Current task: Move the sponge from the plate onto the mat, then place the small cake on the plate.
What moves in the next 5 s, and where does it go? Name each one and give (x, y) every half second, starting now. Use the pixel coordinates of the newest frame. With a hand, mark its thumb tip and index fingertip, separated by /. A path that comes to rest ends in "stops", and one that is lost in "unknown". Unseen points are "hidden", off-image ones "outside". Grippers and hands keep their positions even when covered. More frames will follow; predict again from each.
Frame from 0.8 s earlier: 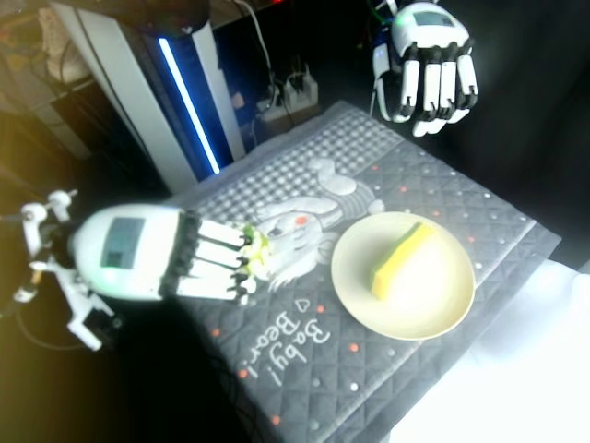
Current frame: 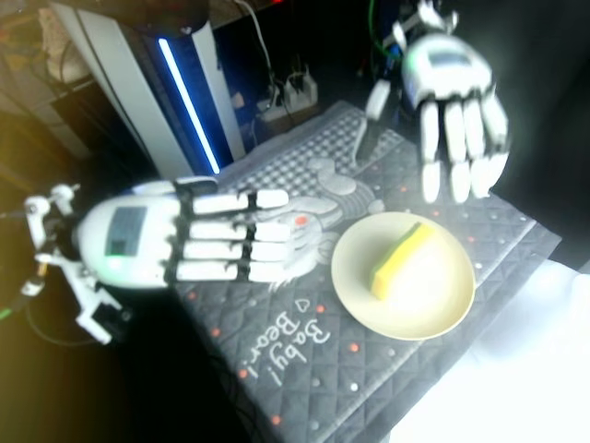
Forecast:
yellow sponge: (406, 262) (410, 246) (414, 230) (399, 204) (372, 172) (372, 172) (372, 172) (364, 168) (357, 164) stops
left robot hand: (216, 186)/(287, 197) (222, 190)/(292, 193) (228, 194)/(297, 189) (230, 195)/(299, 187) (229, 194)/(297, 186) (229, 180)/(292, 162) (247, 224)/(291, 220) (278, 225)/(313, 216) (309, 226)/(334, 212) (371, 240)/(398, 234) (433, 254)/(462, 256)
right robot hand: (360, 163)/(431, 200) (376, 174)/(433, 206) (392, 185)/(436, 213) (386, 177)/(414, 200) (365, 157)/(375, 174) (342, 142)/(383, 175) (348, 137)/(403, 158) (349, 138)/(401, 160) (350, 139)/(400, 162) (344, 144)/(387, 166) (338, 148)/(374, 170)

